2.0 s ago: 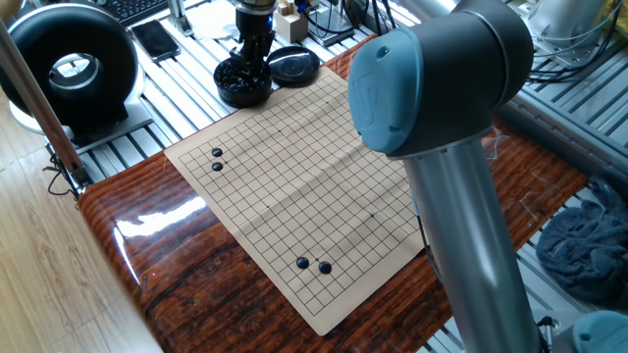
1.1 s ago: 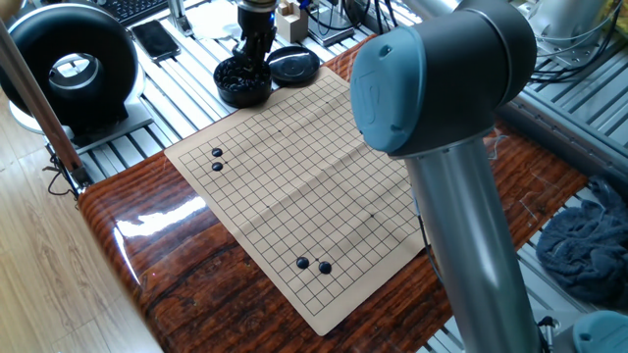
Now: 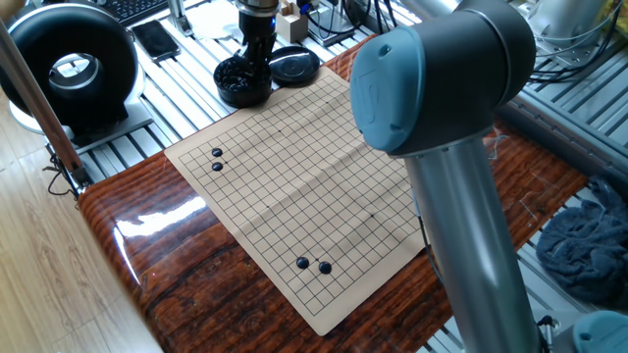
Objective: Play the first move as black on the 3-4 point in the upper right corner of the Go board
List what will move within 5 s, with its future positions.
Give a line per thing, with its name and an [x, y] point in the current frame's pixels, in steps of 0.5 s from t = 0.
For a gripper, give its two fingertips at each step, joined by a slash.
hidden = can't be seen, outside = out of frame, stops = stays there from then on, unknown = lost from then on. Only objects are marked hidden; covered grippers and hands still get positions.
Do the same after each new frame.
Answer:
gripper: [250, 85]/[256, 80] [248, 87]/[254, 82] [249, 88]/[256, 84] [255, 89]/[260, 85] [255, 87]/[260, 83] [255, 86]/[260, 82] [254, 87]/[259, 82] [253, 89]/[256, 85] [254, 86]/[255, 85] [253, 79]/[257, 75] [244, 72]/[249, 68]

